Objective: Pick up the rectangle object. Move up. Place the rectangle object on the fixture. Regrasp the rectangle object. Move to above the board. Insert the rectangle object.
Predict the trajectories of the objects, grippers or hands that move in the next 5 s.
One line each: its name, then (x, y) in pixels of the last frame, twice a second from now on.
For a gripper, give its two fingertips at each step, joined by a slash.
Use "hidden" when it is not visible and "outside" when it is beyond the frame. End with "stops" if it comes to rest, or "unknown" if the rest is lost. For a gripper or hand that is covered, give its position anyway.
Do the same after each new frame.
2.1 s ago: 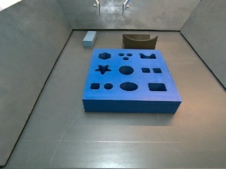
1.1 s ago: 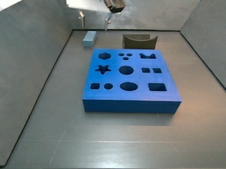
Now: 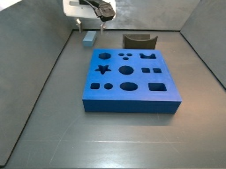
light blue rectangular block: (90, 38) (90, 38) (90, 38) (90, 38) (90, 38) (90, 38) (90, 39) (89, 33) (88, 25) (87, 14) (85, 4)
gripper: (101, 34)/(83, 32) (101, 36)/(83, 35) (100, 41)/(82, 39) (99, 43)/(82, 41) (94, 43)/(86, 42) (95, 42)/(87, 42) (95, 43)/(87, 42) (95, 37)/(86, 37) (95, 30)/(86, 29) (94, 18)/(85, 18) (92, 3)/(83, 3)

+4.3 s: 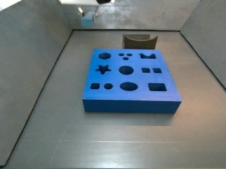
light blue rectangular block: (88, 19) (86, 6) (84, 1) (94, 17) (108, 31) (120, 34) (136, 10) (142, 4) (142, 4) (140, 32) (140, 35)
gripper: (94, 23)/(86, 22) (93, 10)/(84, 10) (92, 3)/(82, 3) (101, 22)/(91, 21) (113, 35)/(104, 35) (125, 38)/(116, 38) (141, 15)/(131, 15) (150, 4)/(138, 5) (150, 4)/(139, 5) (145, 35)/(136, 35) (146, 40)/(136, 40)

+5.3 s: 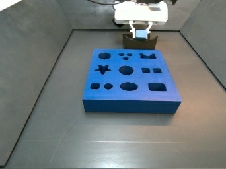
gripper: (146, 40)/(136, 40) (154, 31)/(133, 31) (162, 3)/(136, 2) (164, 1)/outside (162, 2)/outside (161, 2)/outside (160, 2)/outside (160, 1)/outside outside outside outside

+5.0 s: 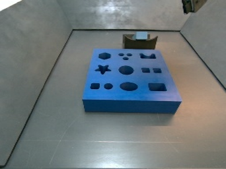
light blue rectangular block: (140, 37) hidden hidden hidden hidden hidden (161, 11) hidden (152, 4) (125, 13) (106, 21)
gripper: outside (153, 10)/(130, 9) (149, 36)/(128, 37) (149, 37)/(129, 38) (149, 37)/(129, 38) (148, 35)/(139, 35) (165, 14)/(155, 14) outside outside (130, 16)/(114, 14) (117, 23)/(99, 21)

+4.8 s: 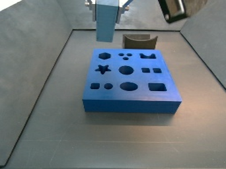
light blue rectangular block: (106, 20) (107, 22) (107, 24) (118, 28) (135, 38) (143, 49) (147, 59) (150, 62) (152, 67) (156, 67) (158, 70)
gripper: (116, 22)/(98, 20) (117, 23)/(100, 22) (117, 24)/(100, 23) (128, 28)/(110, 26) (146, 37)/(128, 35) (156, 48)/(139, 46) (155, 61)/(138, 60) (159, 62)/(142, 61) (161, 67)/(144, 66) (165, 67)/(148, 66) (167, 68)/(150, 69)

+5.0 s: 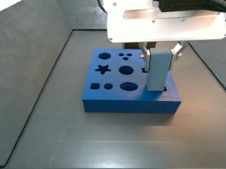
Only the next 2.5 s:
light blue rectangular block: (158, 70) (158, 70) (162, 70) (163, 70) (158, 73) (151, 78)
blue board with shaped holes: (130, 80) (130, 80) (130, 80) (130, 80) (127, 80) (123, 80)
gripper: (167, 68)/(150, 69) (167, 69)/(150, 69) (172, 69)/(155, 70) (174, 68)/(158, 69) (167, 71)/(150, 72) (158, 77)/(142, 78)

